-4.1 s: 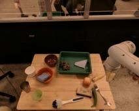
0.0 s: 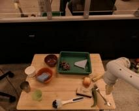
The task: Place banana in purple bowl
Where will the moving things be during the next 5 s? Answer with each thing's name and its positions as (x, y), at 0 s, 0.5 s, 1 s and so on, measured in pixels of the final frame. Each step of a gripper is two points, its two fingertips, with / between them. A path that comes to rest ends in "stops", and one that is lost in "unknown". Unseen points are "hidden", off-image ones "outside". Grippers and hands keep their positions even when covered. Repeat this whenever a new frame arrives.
yellow banana: (98, 78) (98, 78) (98, 78) (98, 78) (98, 78) (99, 79) (99, 79) (99, 79) (99, 80) stops
robot's right gripper: (107, 94)/(100, 78) (106, 97)/(100, 82) (105, 100)/(98, 84) (103, 94)/(98, 79) (105, 92)/(99, 78) (105, 88)/(100, 74) (103, 85)/(97, 72) (102, 85)/(96, 72) (101, 85)/(95, 72) (102, 87)/(97, 75) (101, 87)/(96, 75)

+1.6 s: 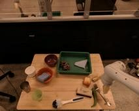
yellow banana: (98, 78) (98, 78) (99, 79) (99, 79) (99, 79) (99, 80) (99, 80) (100, 81) (100, 81) (99, 81) (95, 80)
robot's right gripper: (103, 93)/(98, 79) (105, 92)/(99, 77) (105, 87)/(99, 73) (102, 85)/(97, 72) (102, 86)/(96, 73) (101, 85)/(95, 72) (102, 86)/(96, 75) (101, 87)/(96, 76) (100, 85)/(96, 76) (100, 83)/(98, 79) (99, 81)/(98, 80)

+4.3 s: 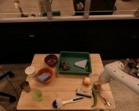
yellow banana: (100, 81) (97, 80) (93, 79) (90, 78) (87, 77) (84, 76) (80, 75) (77, 74) (74, 73) (70, 72) (67, 71)
robot's right gripper: (100, 86)/(97, 79) (100, 81)/(99, 80) (98, 79)/(98, 78) (97, 77)/(97, 76) (94, 75)/(93, 74) (89, 72)/(88, 72) (82, 72)/(82, 71) (77, 71)/(77, 70) (72, 72)/(71, 71) (68, 71)/(68, 70) (66, 70)/(66, 69)

